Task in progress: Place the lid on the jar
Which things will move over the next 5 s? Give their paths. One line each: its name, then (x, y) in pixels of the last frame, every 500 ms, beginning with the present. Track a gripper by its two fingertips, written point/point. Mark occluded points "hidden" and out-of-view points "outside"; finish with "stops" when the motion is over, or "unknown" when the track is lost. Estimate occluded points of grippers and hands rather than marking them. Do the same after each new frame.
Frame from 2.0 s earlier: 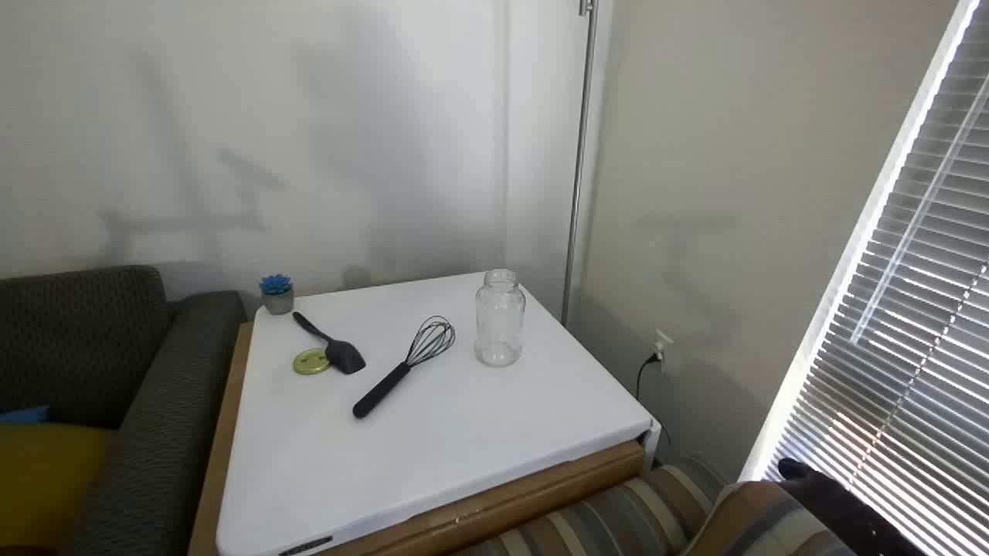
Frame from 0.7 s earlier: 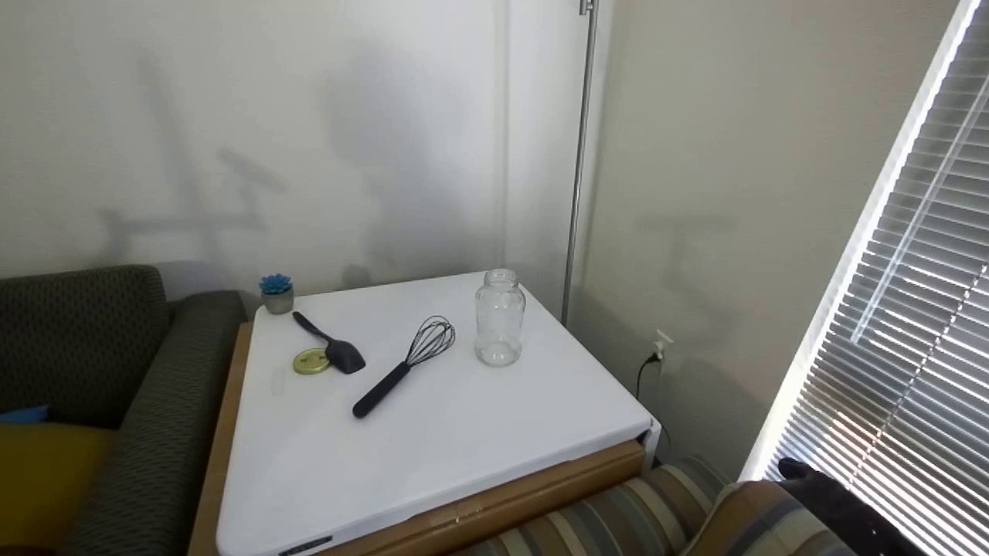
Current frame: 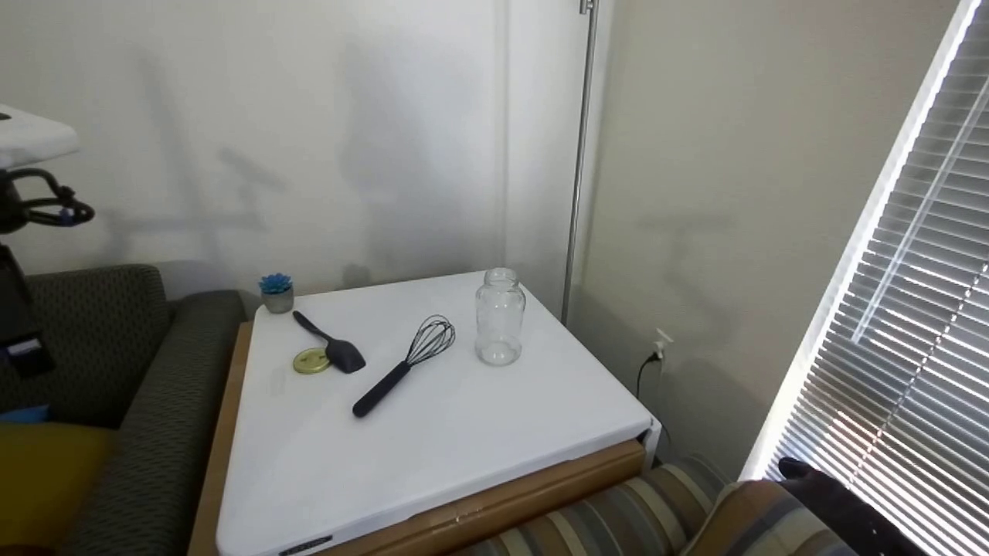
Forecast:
gripper: (51, 362)/(32, 325) (114, 303)/(74, 284) (229, 269)/(176, 257) (276, 309)/(229, 294) (279, 313)/(235, 298) (278, 328)/(234, 312) (306, 354)/(267, 337) (322, 371)/(285, 354) (333, 367)/(297, 352) (337, 364)/(305, 353) (327, 368)/(299, 359)

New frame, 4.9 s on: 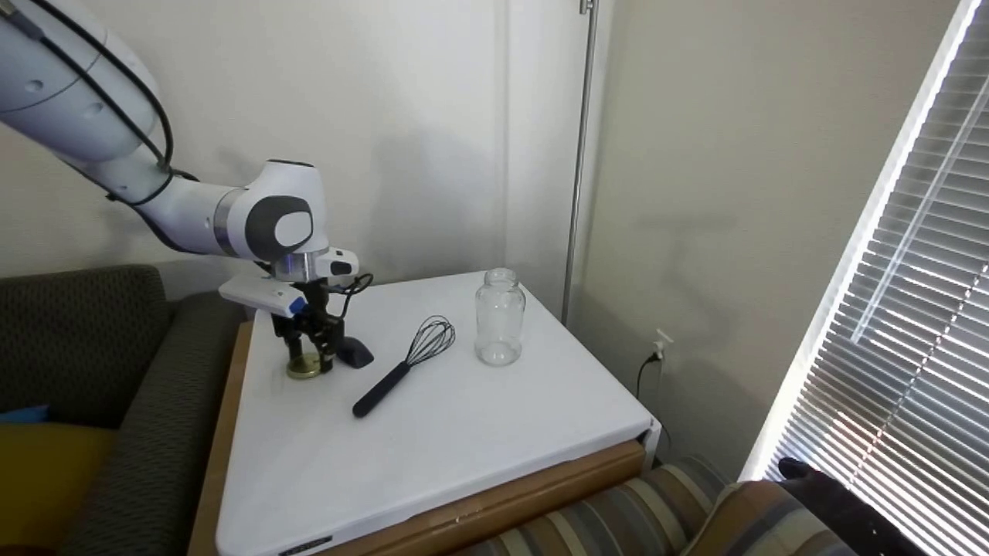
gold jar lid: (306, 366) (308, 361) (318, 330) (339, 298) (373, 279) (377, 274) (401, 266) (431, 257) (451, 258) (469, 262) (478, 266)
gripper: (327, 367)/(300, 358) (329, 361)/(301, 353) (340, 333)/(312, 326) (359, 298)/(330, 291) (397, 280)/(368, 273) (400, 275)/(371, 267) (417, 274)/(389, 267) (453, 259)/(425, 252) (482, 261)/(454, 253) (498, 271)/(473, 261) (499, 267)/(473, 257)

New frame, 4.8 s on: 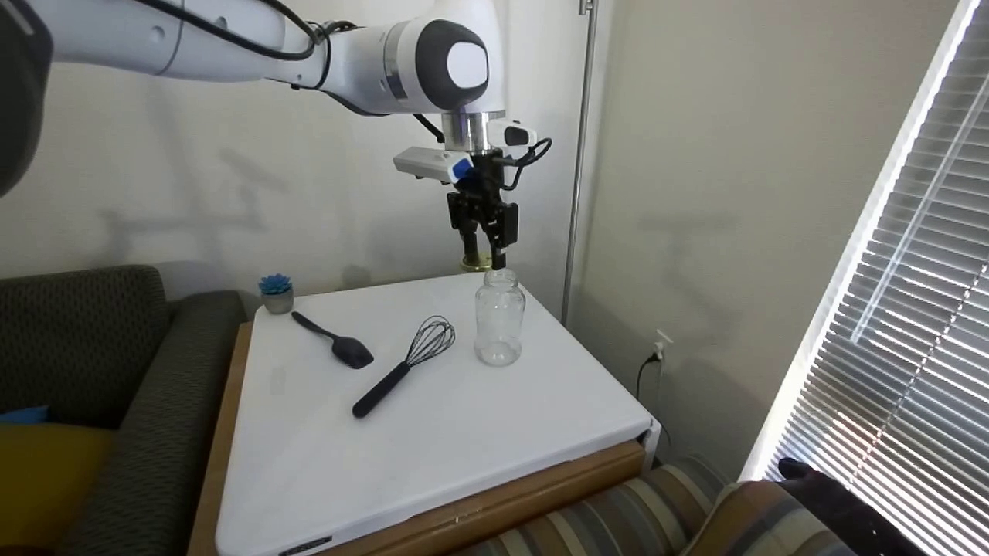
gold jar lid: (479, 264) (475, 268) (472, 273) (472, 274) (472, 274) (473, 275) (479, 273) (486, 272) (496, 267) (498, 264) (500, 260)
gripper: (499, 267)/(473, 257) (498, 267)/(472, 257) (492, 277)/(468, 265) (492, 278)/(468, 265) (492, 275)/(468, 261) (491, 280)/(467, 266) (495, 287)/(472, 273) (502, 280)/(480, 263) (511, 272)/(489, 256) (513, 265)/(493, 248) (517, 264)/(497, 247)

